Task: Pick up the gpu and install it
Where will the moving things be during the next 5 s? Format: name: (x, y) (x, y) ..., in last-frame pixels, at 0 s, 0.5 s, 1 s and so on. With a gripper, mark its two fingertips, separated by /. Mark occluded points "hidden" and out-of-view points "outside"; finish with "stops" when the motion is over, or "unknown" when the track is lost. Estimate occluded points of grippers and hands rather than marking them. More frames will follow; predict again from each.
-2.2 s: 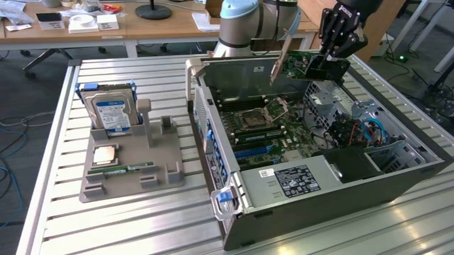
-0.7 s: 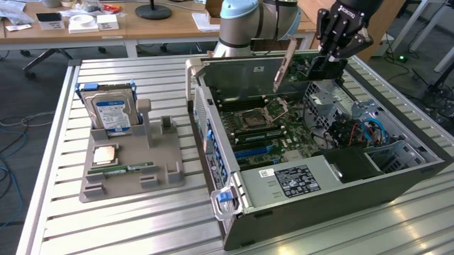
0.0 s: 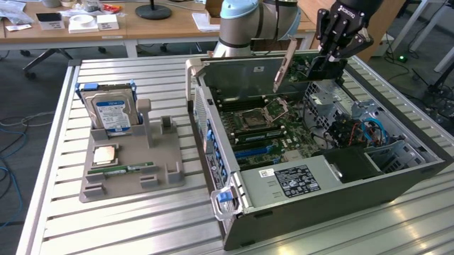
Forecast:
green graphics card with metal bracket: (311, 68) (311, 69) (310, 69) (309, 69) (308, 69) (307, 69) (306, 70) (304, 70) (302, 70) stops
gripper: (319, 63)/(324, 67) (319, 64)/(323, 68) (318, 64)/(323, 69) (318, 64)/(323, 69) (318, 64)/(322, 69) (316, 64)/(320, 69) (314, 65)/(318, 69) (312, 65)/(316, 69) stops

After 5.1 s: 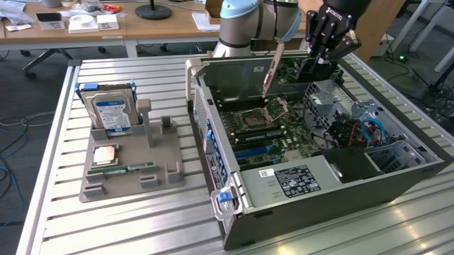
green graphics card with metal bracket: (300, 70) (299, 71) (299, 71) (297, 71) (297, 71) (296, 71) (295, 73) (294, 74) (293, 76) stops
gripper: (309, 65)/(313, 70) (308, 65)/(313, 70) (308, 65)/(313, 70) (307, 65)/(311, 70) (306, 65)/(310, 70) (306, 65)/(310, 70) (305, 67)/(309, 72) (304, 69)/(308, 74) (302, 71)/(306, 76) stops

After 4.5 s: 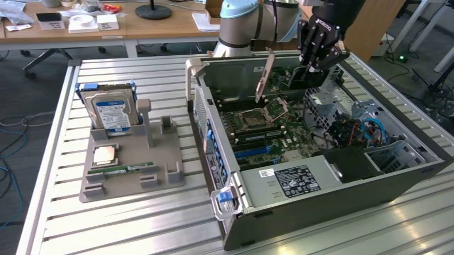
green graphics card with metal bracket: (292, 78) (292, 79) (292, 80) (292, 82) (292, 83) (292, 85) (291, 87) (290, 88) (289, 90) (288, 92) (287, 93)
gripper: (301, 73)/(305, 78) (301, 73)/(305, 78) (301, 74)/(305, 79) (301, 76)/(305, 81) (302, 77)/(306, 82) (302, 80)/(305, 84) (301, 81)/(305, 86) (299, 84)/(303, 89) (298, 85)/(302, 90) stops

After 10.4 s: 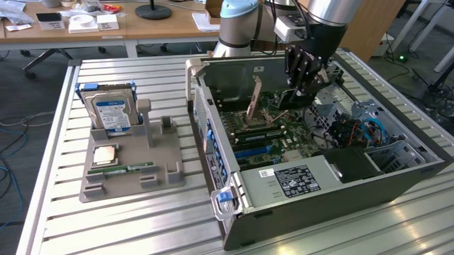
gripper: (290, 94)/(294, 99) (289, 96)/(293, 101) (289, 96)/(293, 101) (289, 96)/(292, 101) (288, 97)/(292, 102) (288, 98)/(291, 103) (288, 98)/(291, 103) (287, 99)/(291, 104) (285, 101)/(289, 106) stops

